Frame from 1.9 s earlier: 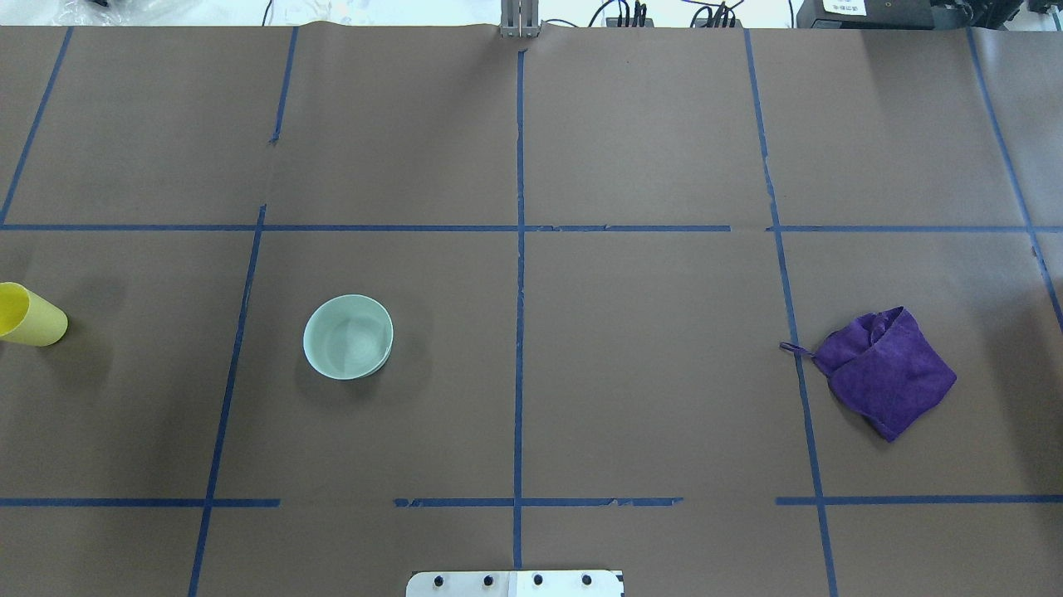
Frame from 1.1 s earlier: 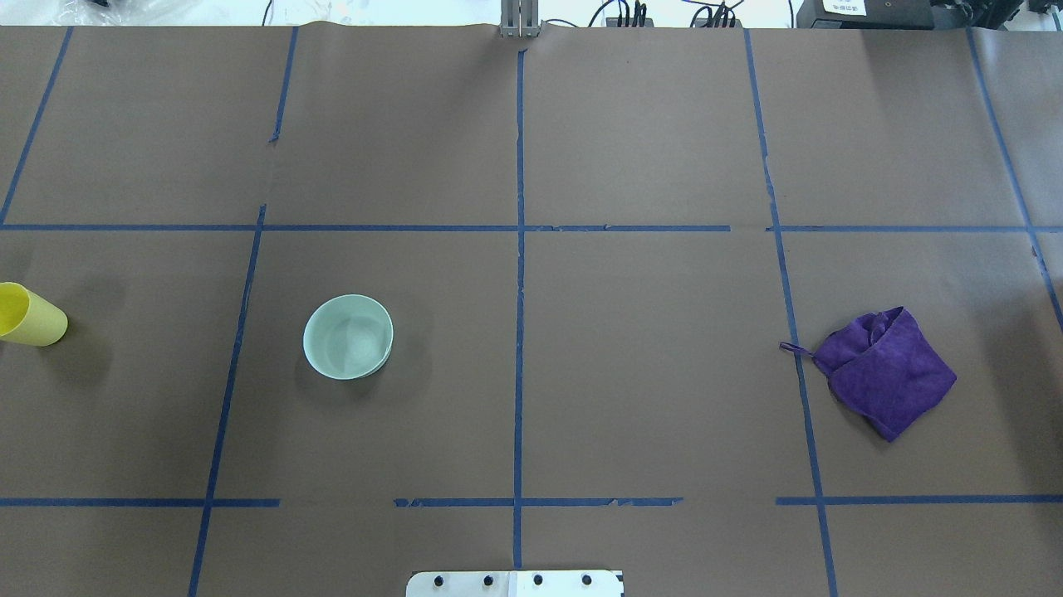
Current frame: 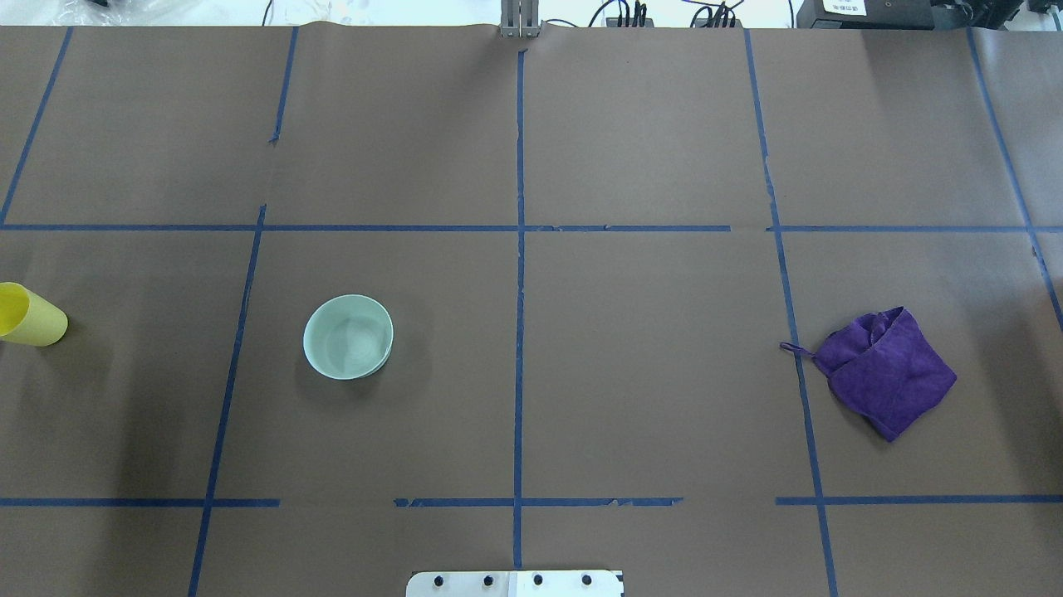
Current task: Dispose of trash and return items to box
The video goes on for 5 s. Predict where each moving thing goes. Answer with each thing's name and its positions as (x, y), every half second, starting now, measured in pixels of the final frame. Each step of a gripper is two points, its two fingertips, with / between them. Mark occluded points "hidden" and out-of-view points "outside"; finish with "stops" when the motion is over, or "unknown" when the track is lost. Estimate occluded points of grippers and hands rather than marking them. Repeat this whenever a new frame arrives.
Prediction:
yellow cup: (28, 315) (28, 315) (29, 315) (32, 312) (33, 301) (18, 279) hidden hidden hidden hidden hidden
robot's left gripper: outside outside/(6, 299) outside/(26, 307) (13, 308)/(20, 309) (27, 297)/(29, 298) outside outside outside outside outside outside
robot's right gripper: outside outside outside outside outside outside (995, 259)/(1057, 268) (884, 289)/(945, 293) (848, 317)/(908, 319) (845, 332)/(905, 332) (846, 346)/(906, 346)

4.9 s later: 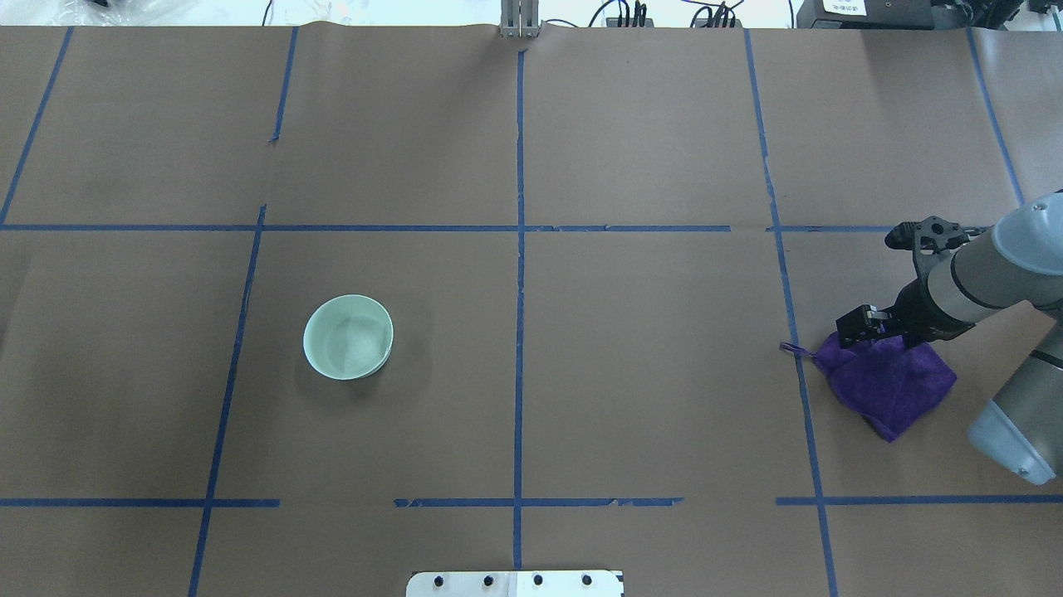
purple cloth: (885, 371) (886, 369) (889, 364) (928, 330) (995, 291) (1040, 251) (1056, 226) (1053, 207) (1056, 203) hidden hidden
robot's right gripper: (845, 343)/(905, 344) (859, 352)/(904, 353) (889, 345)/(894, 345) (933, 311)/(938, 311) (993, 271)/(999, 271) outside outside outside outside outside outside

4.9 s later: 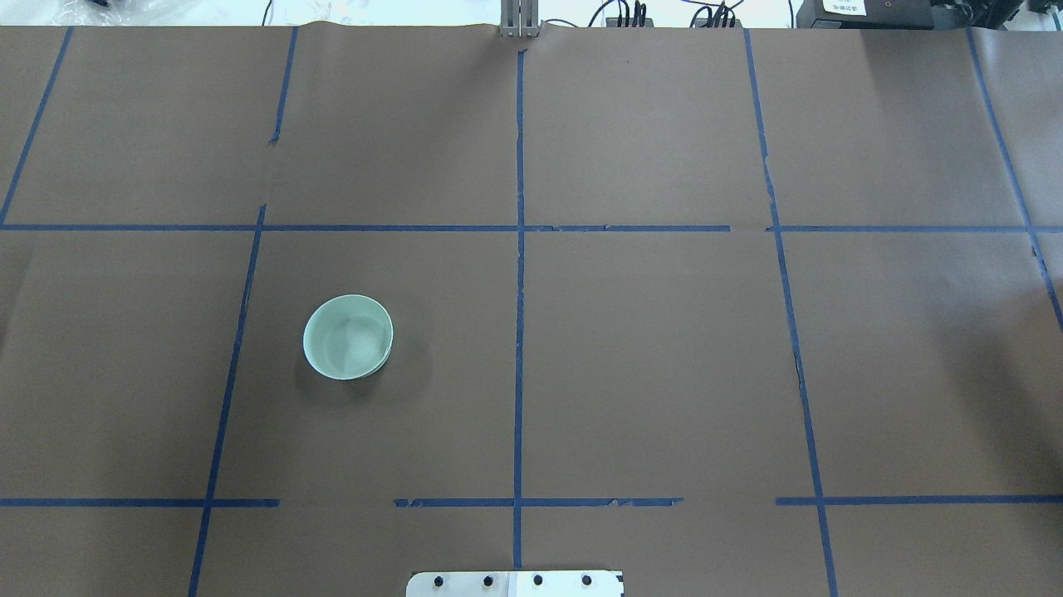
pale green bowl: (349, 337) (349, 337) (349, 337) (349, 337) (349, 337) (349, 337) (349, 337) (349, 337) (344, 321) (269, 253) (124, 204)
robot's left gripper: outside outside (64, 270)/(121, 270) (135, 295)/(191, 291) (196, 322)/(253, 316) (276, 333)/(334, 325) (292, 341)/(346, 332) (311, 353)/(346, 347) (325, 343)/(326, 343) (252, 262)/(253, 261) (108, 207)/(110, 207)

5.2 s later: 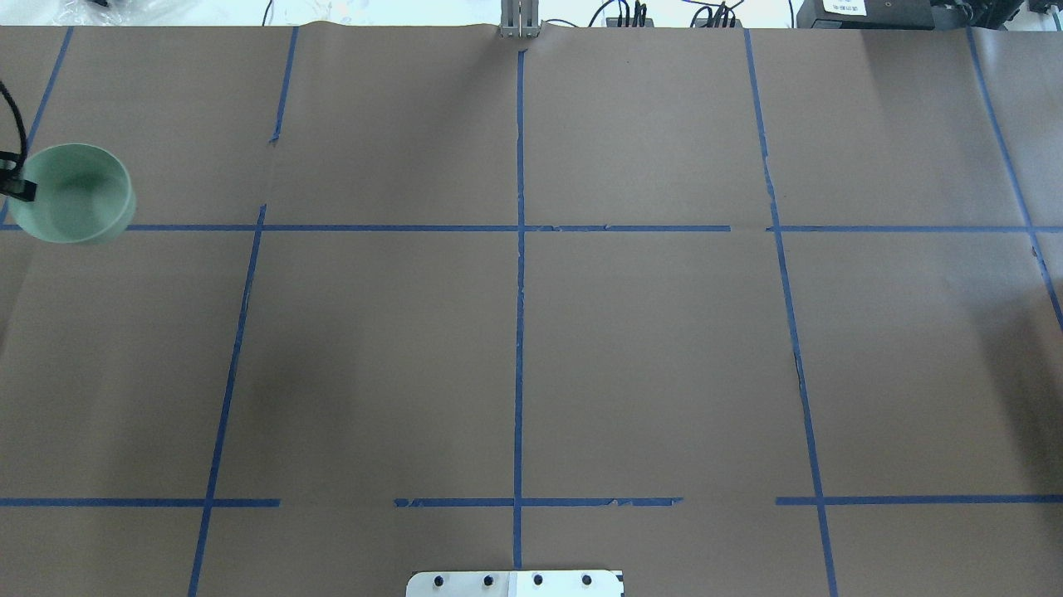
robot's left gripper: (59, 195)/(62, 195) outside outside outside outside outside outside outside outside outside outside

